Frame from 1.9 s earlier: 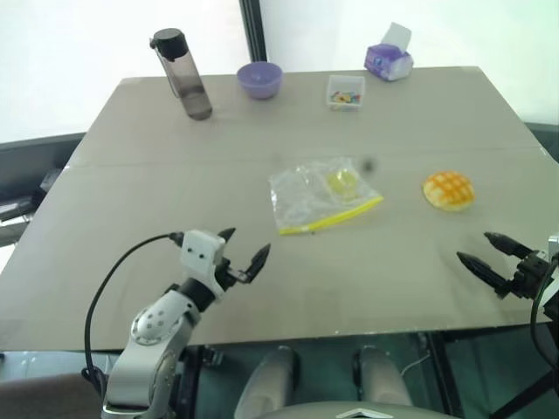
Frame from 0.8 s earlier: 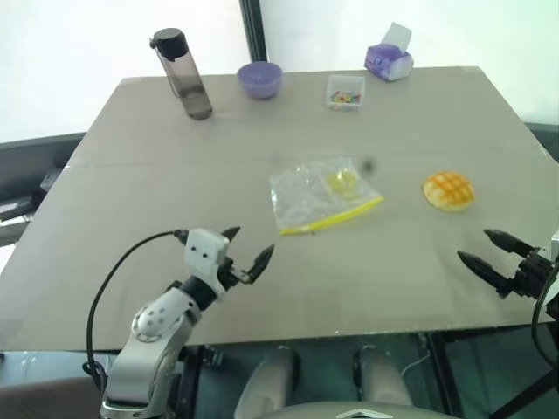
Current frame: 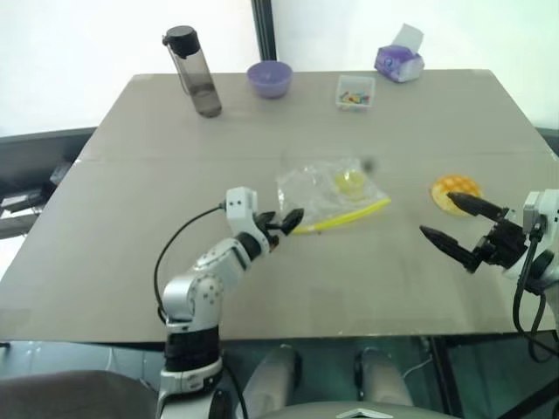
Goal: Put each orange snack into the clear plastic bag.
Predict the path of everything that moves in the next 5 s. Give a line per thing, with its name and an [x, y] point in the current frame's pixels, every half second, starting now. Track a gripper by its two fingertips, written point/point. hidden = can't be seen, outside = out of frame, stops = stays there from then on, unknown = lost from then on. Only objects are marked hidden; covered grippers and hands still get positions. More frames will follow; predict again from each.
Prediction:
clear plastic bag with yellow zipper: [328, 196] [335, 196] [348, 199] [351, 202] [349, 200] [341, 188] [337, 182] [334, 163] [331, 157] stops
orange crosshatched bun: [456, 195] [460, 197] [459, 196] [454, 191] [452, 191] [453, 190] [451, 190] [449, 188] [445, 186] stops
left gripper: [275, 212]/[303, 209] [292, 201]/[306, 199] [306, 210]/[310, 210] [314, 220]/[320, 221] [314, 222]/[319, 223] [313, 202]/[317, 203] [310, 179]/[316, 186] [311, 155]/[324, 179] [310, 150]/[321, 175] [310, 154]/[318, 173] [310, 162]/[315, 172]
right gripper: [419, 227]/[447, 195] [410, 220]/[438, 186] [396, 223]/[424, 189] [383, 223]/[402, 189] [384, 208]/[389, 193] [382, 188]/[380, 181] [376, 170]/[375, 164] [365, 151]/[368, 146] [359, 145]/[361, 141] [358, 147]/[363, 139] [362, 152]/[373, 135]

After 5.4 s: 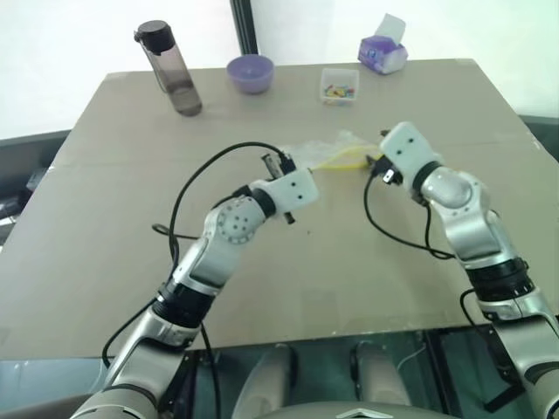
clear plastic bag with yellow zipper: [335, 154] [338, 155] [339, 162] [343, 164] [345, 163] [345, 162] [345, 162] [345, 162] [347, 164] [346, 165] [351, 166]
orange crosshatched bun: [445, 187] [443, 186] [443, 186] [448, 187] [447, 187] [444, 186] [441, 185] [429, 175] [402, 181] [392, 178] [383, 172]
left gripper: [309, 168]/[313, 171] [311, 168]/[314, 170] [318, 171]/[321, 174] [321, 177]/[324, 180] [322, 180]/[325, 183] [322, 180]/[325, 182] [322, 180]/[325, 182] [322, 181]/[324, 184] [324, 182]/[326, 185] [328, 184]/[331, 187] [335, 186]/[337, 189]
right gripper: [366, 156]/[382, 132] [365, 159]/[377, 140] [353, 178]/[367, 150] [362, 191]/[383, 154] [409, 194]/[440, 169] [437, 201]/[466, 189] [445, 203]/[456, 197] [442, 194]/[446, 190] [419, 198]/[424, 194] [408, 194]/[412, 189] [398, 187]/[401, 183]

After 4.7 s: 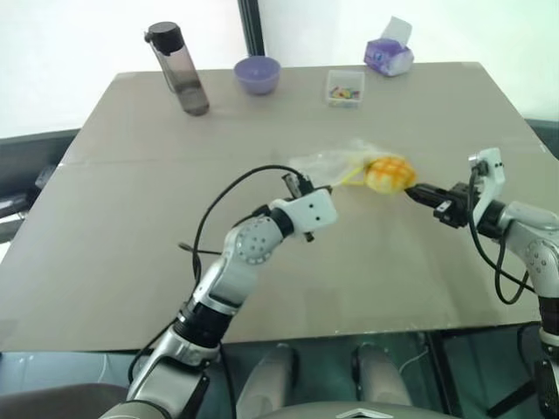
clear plastic bag with yellow zipper: [346, 166] [355, 166] [360, 171] [364, 174] [364, 177] [371, 176] [382, 174] [393, 172] stops
orange crosshatched bun: [390, 175] [378, 170] [366, 169] [362, 174] [361, 176] [364, 178] [370, 181] [376, 184] stops
left gripper: [330, 186]/[333, 189] [338, 187]/[341, 190] [347, 188]/[349, 191] [339, 180]/[341, 183] [332, 178]/[334, 182] [334, 172]/[337, 175] [341, 161]/[343, 164] [347, 150]/[350, 153] [350, 150]/[352, 154] [352, 153]/[354, 157] [354, 155]/[356, 158]
right gripper: [405, 190]/[409, 186] [393, 185]/[396, 181] [379, 182]/[383, 179] [379, 188]/[396, 174] [409, 200]/[427, 176] [422, 190]/[439, 164] [436, 175]/[450, 149] [450, 161]/[462, 134] [397, 160]/[403, 132] [369, 163]/[372, 135] [357, 171]/[357, 143]

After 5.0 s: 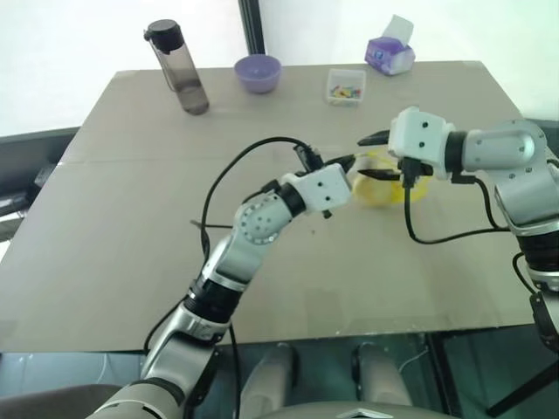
right gripper: [357, 171]/[357, 143] [357, 160]/[357, 155] [362, 158]/[362, 154] [381, 155]/[381, 150] [407, 144]/[408, 140] [434, 135]/[435, 126] [417, 154]/[419, 134] [412, 152]/[412, 143] [412, 150]/[412, 144] [417, 146]/[417, 140] [418, 153]/[420, 140]

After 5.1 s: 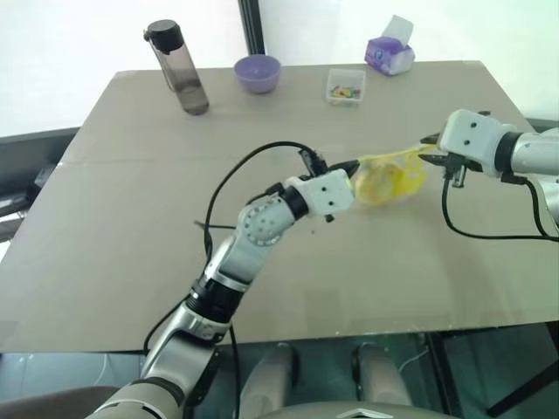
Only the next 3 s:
clear plastic bag with yellow zipper: [392, 175] [392, 175] [392, 175] [392, 175] [386, 180] [376, 190] [365, 200]
orange crosshatched bun: [378, 183] [377, 183] [378, 183] [378, 183] [375, 185] [367, 187] [360, 190]
left gripper: [358, 160]/[360, 163] [357, 159]/[359, 162] [358, 159]/[360, 163] [360, 160]/[361, 163] [343, 174]/[348, 181] [315, 198]/[326, 210] [288, 221]/[304, 239]
right gripper: [418, 155]/[420, 141] [417, 157]/[418, 144] [420, 155]/[421, 144] [425, 149]/[425, 142] [438, 168]/[442, 160] [446, 205]/[455, 193] [453, 242]/[468, 226]

